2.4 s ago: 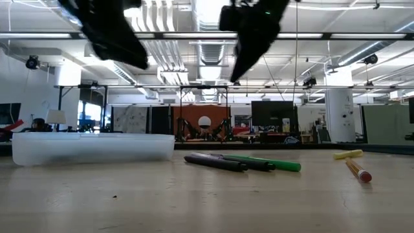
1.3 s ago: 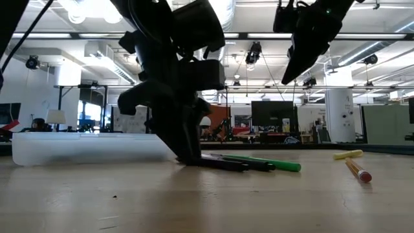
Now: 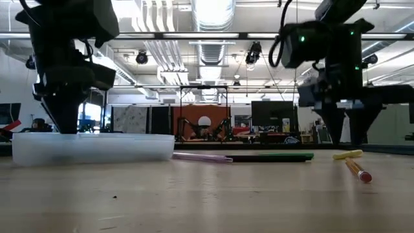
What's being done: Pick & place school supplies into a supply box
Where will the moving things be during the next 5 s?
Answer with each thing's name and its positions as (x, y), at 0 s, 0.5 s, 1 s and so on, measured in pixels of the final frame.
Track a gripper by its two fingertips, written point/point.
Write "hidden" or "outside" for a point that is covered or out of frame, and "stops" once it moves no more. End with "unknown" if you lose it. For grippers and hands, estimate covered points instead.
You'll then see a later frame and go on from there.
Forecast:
green pen: (285, 155) (285, 155) (274, 154) stops
yellow pen: (348, 155) (358, 155) (248, 89) (147, 91) (103, 150) (99, 153) stops
robot's left gripper: (72, 140)/(73, 140) (99, 58)/(101, 53) (47, 57)/(46, 51) (4, 55)/(4, 46) (8, 46)/(10, 39) (36, 41)/(39, 34) (56, 43)/(61, 36) (55, 47)/(61, 41) stops
robot's right gripper: (356, 148)/(339, 145) (351, 163)/(347, 162) (236, 85)/(236, 85) (126, 69)/(126, 69) (122, 113)/(124, 116) (168, 89)/(168, 93) (244, 82)/(239, 86) (319, 136)/(300, 138) (349, 137)/(321, 139) (388, 159)/(349, 159) (370, 167)/(344, 165)

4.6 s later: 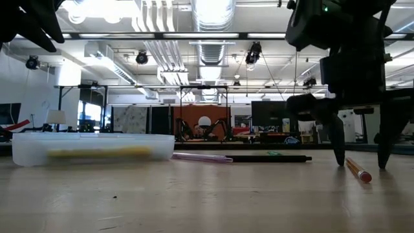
orange pencil with eraser: (358, 170) (358, 170) (358, 170) (308, 169) (296, 168) (311, 168) (315, 166) (311, 165) (312, 165) (309, 165) (301, 164)
robot's left gripper: (53, 47)/(59, 41) (56, 46)/(62, 39) (83, 58)/(89, 48) (102, 69)/(107, 59) (153, 85)/(160, 76) (155, 89)/(161, 81) (156, 90)/(163, 82) (185, 100)/(190, 95) (236, 94)/(242, 87) (271, 144)/(284, 139) (267, 152)/(280, 150)
robot's right gripper: (382, 168)/(345, 166) (365, 160)/(341, 158) (371, 172)/(348, 170) (314, 151)/(310, 152) (348, 164)/(336, 165) (330, 159)/(303, 154) (323, 180)/(308, 178) (309, 158)/(300, 160) (350, 146)/(332, 148) (392, 154)/(367, 155) (395, 152)/(368, 152)

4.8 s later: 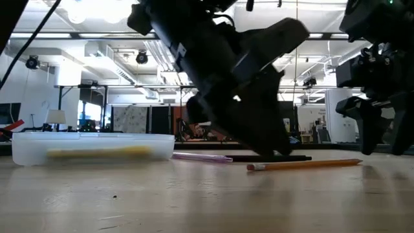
orange pencil with eraser: (304, 164) (296, 164) (297, 163) (297, 163) (297, 163) (297, 162) (298, 156) (299, 150) (280, 141) (219, 102) (123, 106)
robot's left gripper: (271, 152)/(284, 149) (260, 159)/(273, 158) (263, 152)/(276, 150) (244, 154)/(253, 156) (246, 158)/(255, 159) (247, 159)/(256, 160) (251, 157)/(260, 157) (258, 153)/(263, 152) (246, 159)/(246, 159) (182, 100)/(182, 100) (70, 113)/(70, 113)
robot's right gripper: (396, 156)/(369, 156) (383, 147)/(359, 148) (353, 141)/(354, 145) (367, 146)/(370, 151) (362, 151)/(364, 153) (353, 158)/(355, 160) (353, 160)/(356, 162) (353, 160)/(356, 162) (336, 130)/(338, 133) (324, 105)/(326, 108) (327, 116)/(329, 118)

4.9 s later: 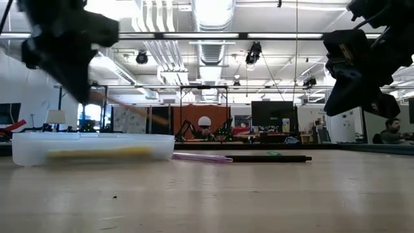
black pen: (264, 159) (264, 159) (264, 159) (264, 159) (264, 159) (287, 159) (303, 159) stops
green pen: (274, 154) (274, 154) (274, 154) (274, 154) (274, 154) (269, 154) (201, 105) (150, 98) (134, 139) (130, 150) (128, 152)
robot's left gripper: (90, 103)/(90, 103) (56, 135)/(57, 135) (61, 88)/(65, 86) (70, 56)/(73, 54) (70, 60)/(72, 58) (63, 69)/(65, 67) (64, 68)/(67, 65) (67, 58)/(70, 54) (71, 43)/(74, 39) (70, 46)/(72, 42) (69, 51)/(71, 48)
robot's right gripper: (326, 113)/(328, 115) (331, 123)/(332, 125) (297, 116)/(303, 125) (272, 147)/(294, 154) (260, 158)/(283, 161) (265, 172)/(271, 171) (194, 101)/(194, 101) (138, 90)/(138, 90) (123, 114)/(125, 115) (159, 113)/(166, 114) (159, 97)/(168, 97)

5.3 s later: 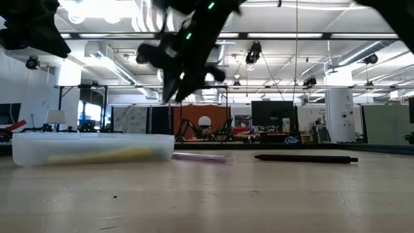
black pen: (306, 159) (306, 159) (306, 159) (306, 159) (306, 159) (287, 139) (257, 110) hidden hidden hidden hidden
robot's left gripper: (68, 56)/(71, 54) (70, 55)/(72, 52) (72, 54)/(75, 50) (70, 56)/(73, 52) (66, 59)/(69, 55) (65, 59)/(68, 56) (65, 59)/(68, 56) (58, 63)/(60, 60) (62, 61)/(64, 58) (62, 65)/(64, 62) (61, 69)/(63, 67)
robot's right gripper: (165, 100)/(175, 101) (266, 105)/(270, 107) (313, 139)/(305, 138) (304, 142)/(297, 143) (302, 166)/(300, 163) (309, 176)/(308, 175) (213, 92)/(213, 92) (130, 101)/(130, 101) (128, 117)/(128, 116) (167, 101)/(174, 100) (191, 102)/(201, 104)

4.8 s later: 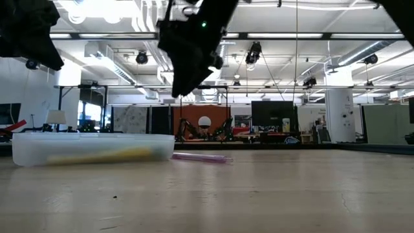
translucent purple pen: (201, 157) (201, 157) (201, 157) (204, 157) (216, 133) (184, 115) (148, 131) stops
robot's left gripper: (60, 69)/(63, 67) (62, 68)/(64, 66) (62, 68)/(64, 66) (62, 68)/(64, 66) (62, 68)/(64, 66) (63, 68)/(65, 66) (59, 70)/(60, 68) (59, 73)/(61, 71) (59, 77)/(61, 76) stops
robot's right gripper: (175, 97)/(183, 96) (207, 116)/(216, 119) (197, 145)/(209, 146) (203, 170)/(212, 168) (235, 159)/(236, 159) (180, 88)/(180, 88) (145, 93)/(145, 93) (147, 99)/(150, 100) (142, 119)/(144, 119) (139, 124)/(141, 124) (138, 103)/(139, 103)

